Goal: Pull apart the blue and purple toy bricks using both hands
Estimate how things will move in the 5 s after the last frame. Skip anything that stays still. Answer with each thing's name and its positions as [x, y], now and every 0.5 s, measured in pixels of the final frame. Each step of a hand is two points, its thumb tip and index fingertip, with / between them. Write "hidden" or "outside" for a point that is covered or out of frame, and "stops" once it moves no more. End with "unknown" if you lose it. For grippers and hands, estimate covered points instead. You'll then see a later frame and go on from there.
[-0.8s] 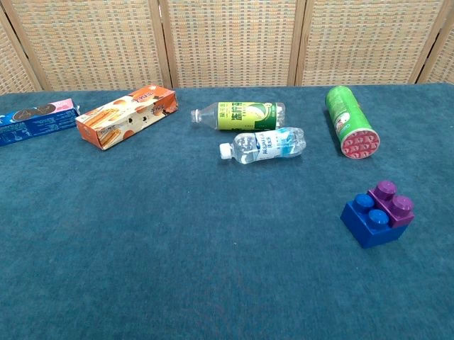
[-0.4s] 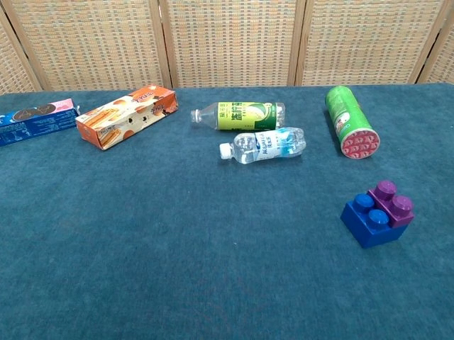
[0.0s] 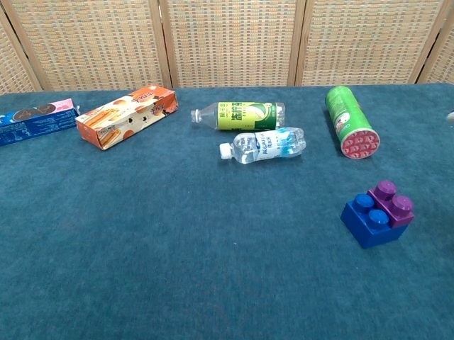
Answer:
blue toy brick: [374, 220] [374, 220] [374, 220] [367, 209] [328, 164] [265, 129] [227, 123] [212, 124] [215, 126] [187, 123] [134, 115]
purple toy brick: [391, 203] [391, 203] [391, 203] [391, 195] [356, 149] [290, 118] [254, 113] [238, 113] [239, 113] [260, 94] [309, 105]
left robot hand: outside outside outside outside outside [94, 141]/[121, 52] [163, 140]/[180, 63] [203, 142]/[214, 83] [217, 142]/[220, 95] [186, 140]/[186, 95] [132, 132]/[137, 89]
right robot hand: [453, 188]/[448, 118] [449, 226]/[384, 160] [417, 236]/[355, 185] [398, 222]/[362, 183] [355, 178]/[328, 135] [282, 140]/[274, 101] [242, 132]/[243, 100] [225, 132]/[229, 102] [227, 133]/[230, 102] [246, 111]/[246, 89] [298, 124]/[295, 100]

